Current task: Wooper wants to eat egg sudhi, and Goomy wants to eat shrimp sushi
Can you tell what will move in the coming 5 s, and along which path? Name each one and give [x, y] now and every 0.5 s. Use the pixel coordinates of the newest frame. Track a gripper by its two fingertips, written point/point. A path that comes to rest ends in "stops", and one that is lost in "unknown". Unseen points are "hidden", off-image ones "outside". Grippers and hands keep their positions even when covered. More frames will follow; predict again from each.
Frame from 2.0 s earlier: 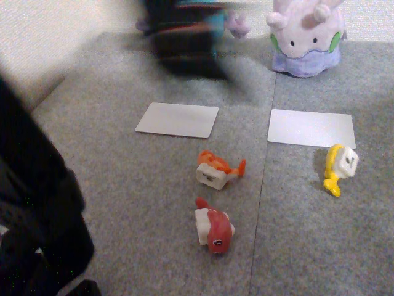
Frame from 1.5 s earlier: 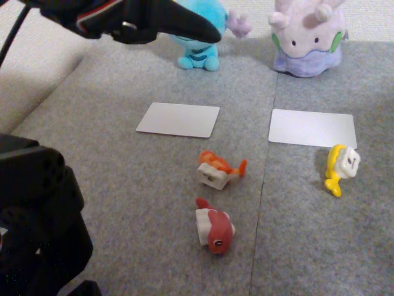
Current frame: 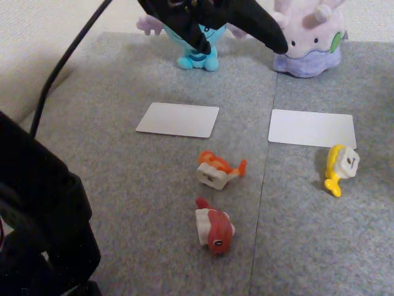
yellow egg sushi toy: [341, 166] [341, 166] [341, 166] [341, 166] [341, 166] [341, 166] [341, 166] [341, 166] [350, 154] [358, 145] [358, 145]
gripper: [212, 57]/[267, 60] [290, 96]/[358, 100] [285, 146]/[347, 156] [290, 162]/[350, 174] [315, 164]/[351, 173] [327, 160]/[363, 168] [326, 163]/[361, 171] [322, 176]/[357, 185] [322, 174]/[323, 174] [328, 167]/[337, 169] [352, 123]/[386, 120]

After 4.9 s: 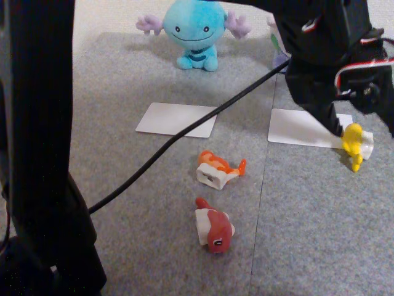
yellow egg sushi toy: [358, 145] [358, 145] [358, 145] [358, 145] [358, 145] [358, 145] [357, 137] [355, 124] [344, 99] [259, 58] [185, 70]
gripper: [346, 137]/[380, 137] [345, 135]/[381, 133] [336, 140]/[385, 139] [330, 148]/[379, 149] [331, 148]/[380, 152] [332, 150]/[380, 158] [335, 151]/[353, 154] [338, 151]/[347, 152] [333, 103]/[343, 104] [212, 44]/[220, 43] [168, 90]/[176, 90]

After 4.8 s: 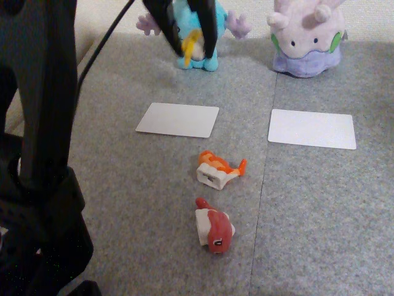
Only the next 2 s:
yellow egg sushi toy: [193, 47] [173, 104] [176, 118] stops
gripper: [183, 64]/[191, 64] [165, 112]/[172, 112] [166, 128]/[198, 130] [153, 86]/[200, 85] [174, 113]/[225, 108]

